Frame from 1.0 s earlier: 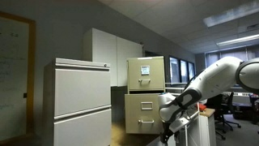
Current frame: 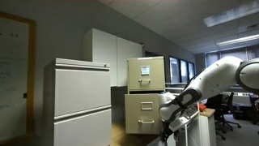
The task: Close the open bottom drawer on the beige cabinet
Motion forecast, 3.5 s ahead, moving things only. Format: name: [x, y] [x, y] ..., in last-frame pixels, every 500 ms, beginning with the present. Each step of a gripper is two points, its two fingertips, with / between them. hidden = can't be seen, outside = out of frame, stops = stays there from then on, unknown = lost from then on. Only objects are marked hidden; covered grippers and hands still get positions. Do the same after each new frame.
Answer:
beige cabinet drawer: [147, 113] [147, 113] [147, 113] [147, 111] [147, 108] [147, 106] stops
gripper: [176, 141]/outside [173, 132]/[166, 137] [168, 122]/[166, 124] [162, 118]/[162, 118] [160, 113]/[160, 113] [160, 110]/[160, 111] [162, 109]/[162, 109] [165, 109]/[164, 109]

